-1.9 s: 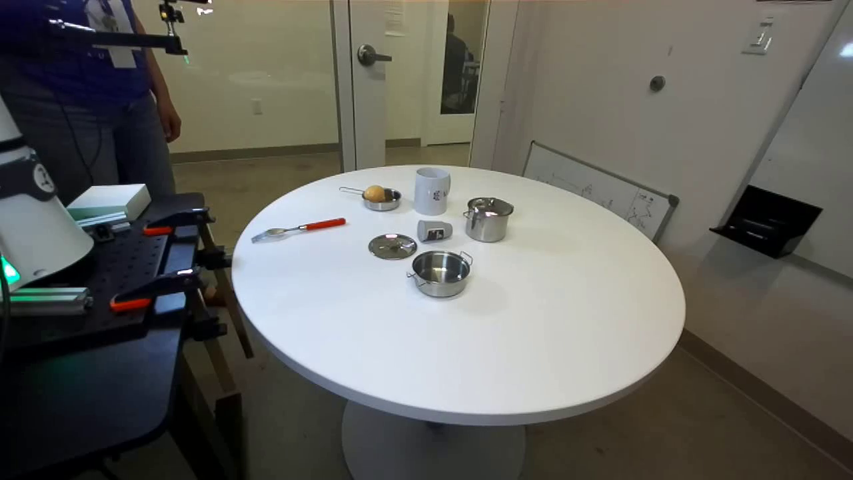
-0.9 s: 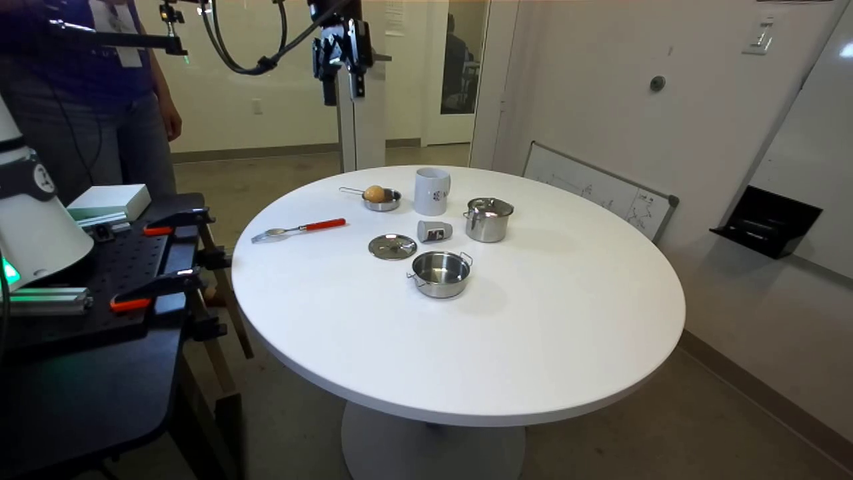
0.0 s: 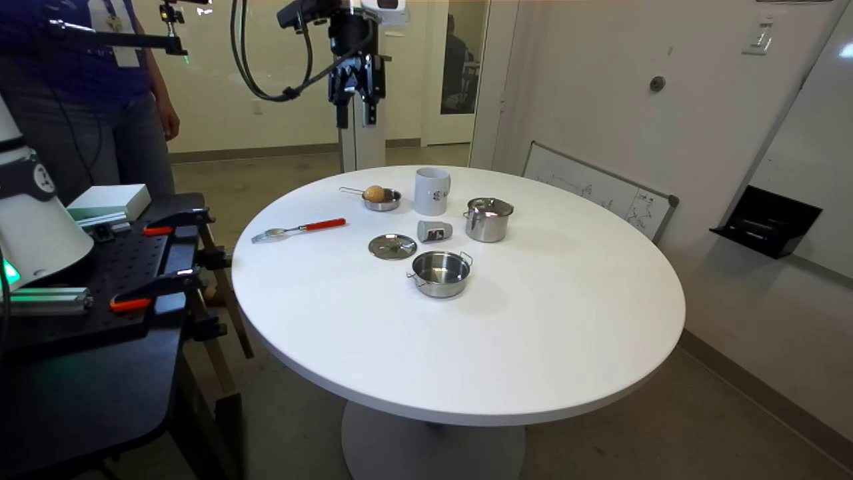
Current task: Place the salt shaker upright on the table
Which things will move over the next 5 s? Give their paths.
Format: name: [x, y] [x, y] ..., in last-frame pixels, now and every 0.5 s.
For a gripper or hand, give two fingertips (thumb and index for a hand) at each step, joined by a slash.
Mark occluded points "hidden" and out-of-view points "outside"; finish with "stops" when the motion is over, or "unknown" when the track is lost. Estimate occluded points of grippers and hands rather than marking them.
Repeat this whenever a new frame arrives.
gripper: [371, 129]/[346, 130] [394, 166]/[373, 164] [413, 177]/[393, 174] [407, 189]/[390, 183] [426, 196]/[408, 190] [430, 205]/[407, 200] [440, 211]/[416, 207] [435, 218]/[412, 213] [435, 231]/[415, 223] stops

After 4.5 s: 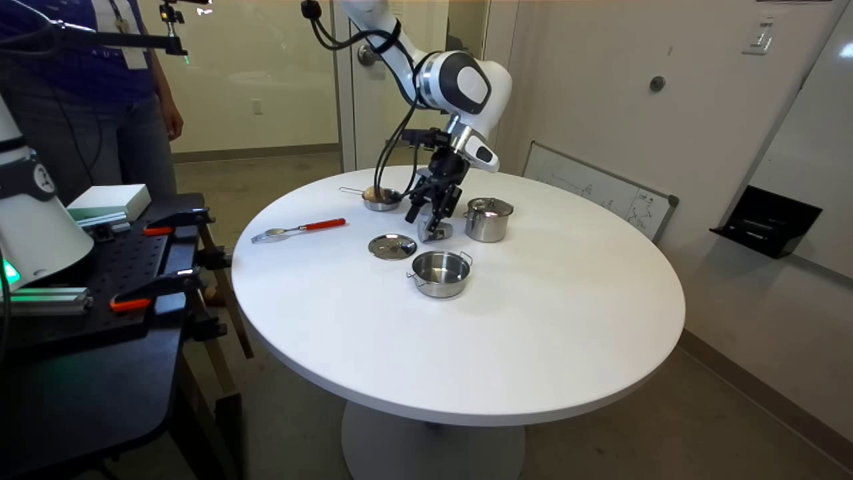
small grey salt shaker: [435, 231] [435, 231] [435, 231] [436, 230] [447, 222] [460, 210] [458, 201] [456, 195] [458, 192] [462, 193] [462, 199]
gripper: [428, 234]/[410, 224] [428, 230]/[411, 219] [435, 233]/[418, 223] [439, 239]/[428, 232] [450, 233]/[442, 229] [472, 215]/[464, 211] [458, 211]/[451, 207] [465, 198]/[457, 195] [460, 199]/[452, 195] [467, 206]/[459, 199] [464, 212]/[455, 204]

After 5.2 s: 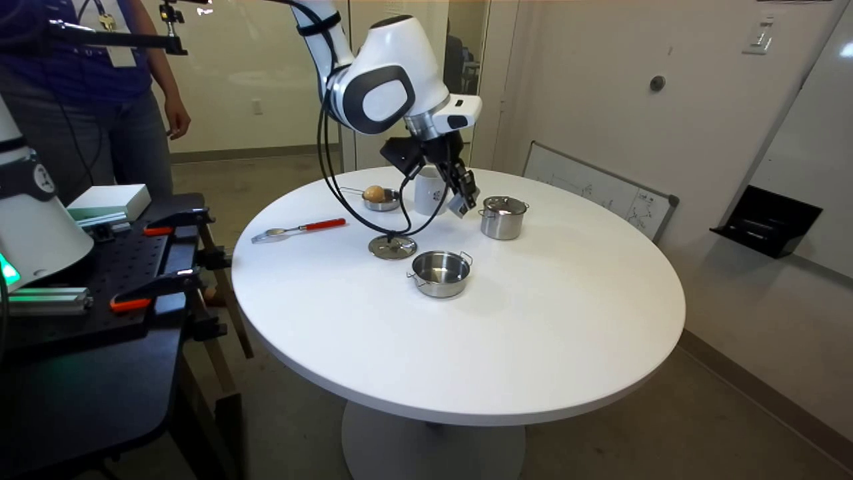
small grey salt shaker: [462, 201] [457, 208] [452, 215] [456, 211] [466, 200] [475, 189] [472, 194] [461, 204] [455, 210] stops
gripper: [471, 207]/[462, 200] [468, 216]/[458, 210] [463, 224]/[452, 218] [460, 223]/[449, 217] [462, 197]/[451, 191] [488, 182]/[476, 177] [480, 198]/[467, 193] [477, 206]/[464, 200] [461, 209]/[449, 202] [469, 210]/[450, 200] [480, 218]/[452, 205]

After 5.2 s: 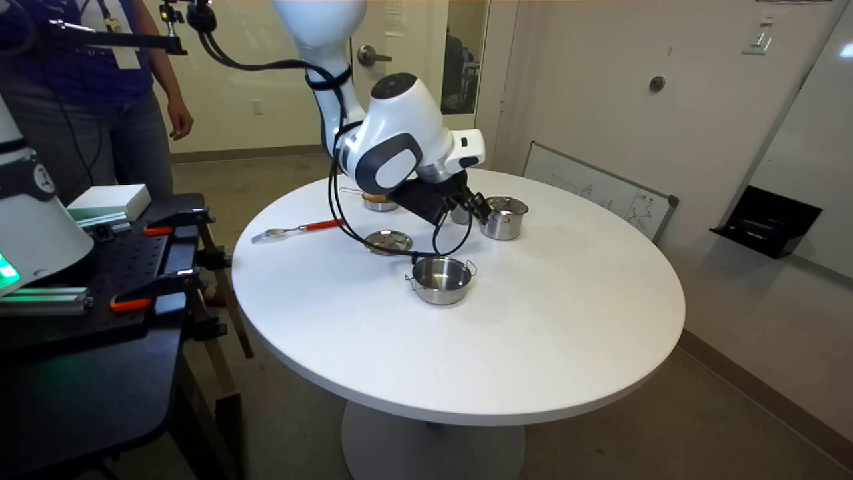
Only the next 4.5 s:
human hand: [175, 132]/[179, 137] [175, 133]/[179, 138] [175, 134]/[179, 140] [179, 134]/[183, 139] [187, 133]/[191, 138] stops
gripper: [483, 221]/[455, 207] [481, 204]/[457, 183] [513, 162]/[489, 138] [597, 110]/[571, 88] [603, 108]/[578, 87] stops

